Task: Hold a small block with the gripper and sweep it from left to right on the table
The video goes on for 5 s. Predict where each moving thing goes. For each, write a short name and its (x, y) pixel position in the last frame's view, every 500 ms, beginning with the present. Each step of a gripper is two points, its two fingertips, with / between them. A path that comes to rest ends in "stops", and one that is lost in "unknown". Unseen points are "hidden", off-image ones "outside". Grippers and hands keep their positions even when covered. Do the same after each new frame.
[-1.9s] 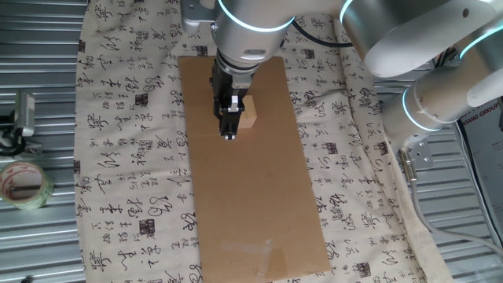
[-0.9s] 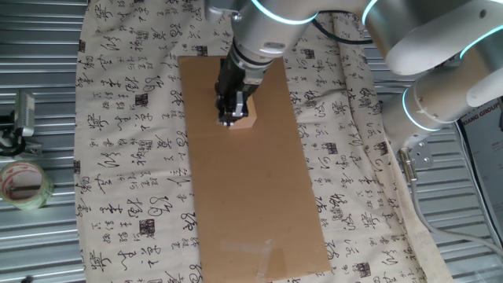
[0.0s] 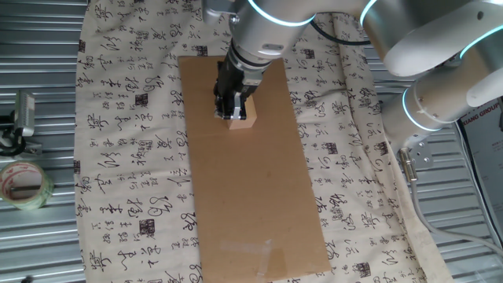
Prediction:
gripper: (218, 113)/(218, 113) (221, 113)/(221, 113) (223, 115)/(223, 113) (226, 122)/(223, 106) (229, 126)/(224, 98) (232, 130)/(226, 90) (233, 130)/(227, 90) (233, 128)/(227, 89) (235, 126)/(229, 87) (238, 123)/(231, 85) (242, 119)/(235, 81)

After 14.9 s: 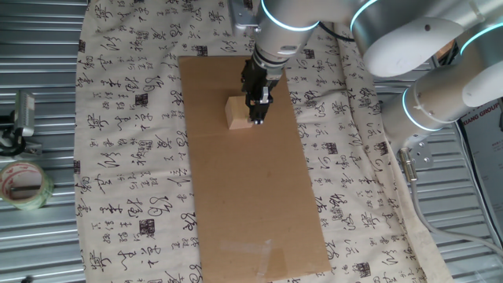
gripper: (251, 120)/(244, 88) (251, 120)/(245, 89) (251, 123)/(244, 88) (250, 124)/(244, 89) (249, 125)/(243, 90) (247, 127)/(241, 92) (247, 128)/(242, 93) (246, 130)/(240, 96) (245, 128)/(240, 100) stops

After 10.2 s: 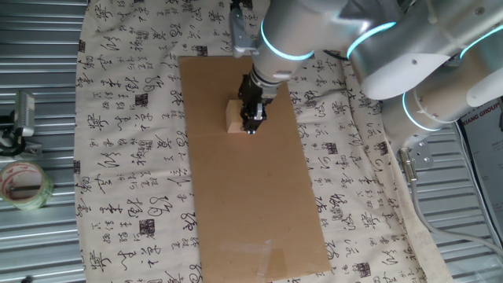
small wooden block: (241, 116) (241, 117) (241, 120) (241, 122) (241, 123) (242, 125) (242, 126) (242, 128) (241, 130) stops
gripper: (243, 127)/(241, 106) (242, 131)/(240, 110) (243, 132)/(241, 111) (244, 132)/(242, 111) (242, 134)/(240, 113) (243, 137)/(241, 116) (244, 138)/(242, 117) (242, 139)/(241, 118) stops

